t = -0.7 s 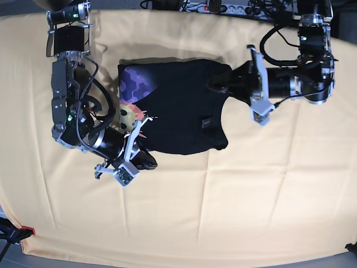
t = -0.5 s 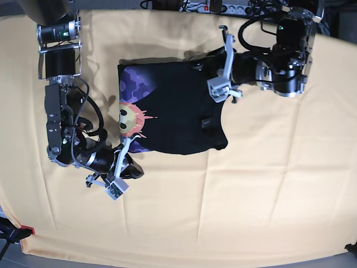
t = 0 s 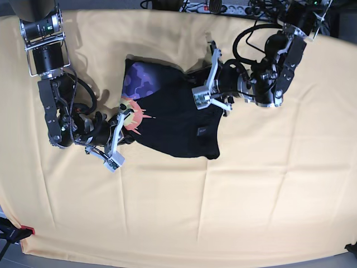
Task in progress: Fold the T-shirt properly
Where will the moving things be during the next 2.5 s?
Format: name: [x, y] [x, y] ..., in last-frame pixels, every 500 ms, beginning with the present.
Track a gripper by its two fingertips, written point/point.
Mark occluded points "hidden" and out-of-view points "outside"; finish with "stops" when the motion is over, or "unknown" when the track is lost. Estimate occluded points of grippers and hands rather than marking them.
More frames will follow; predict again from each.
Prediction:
black printed T-shirt: [172, 110] [166, 119] stops
robot's left gripper: [184, 80]/[184, 80] [196, 131]/[195, 130] [213, 147]/[213, 147] [244, 88]/[244, 88] outside outside
robot's right gripper: [141, 133]/[141, 133] [147, 92]/[146, 93] [112, 130]/[111, 130] [61, 75]/[61, 75] [47, 7]/[47, 7] outside

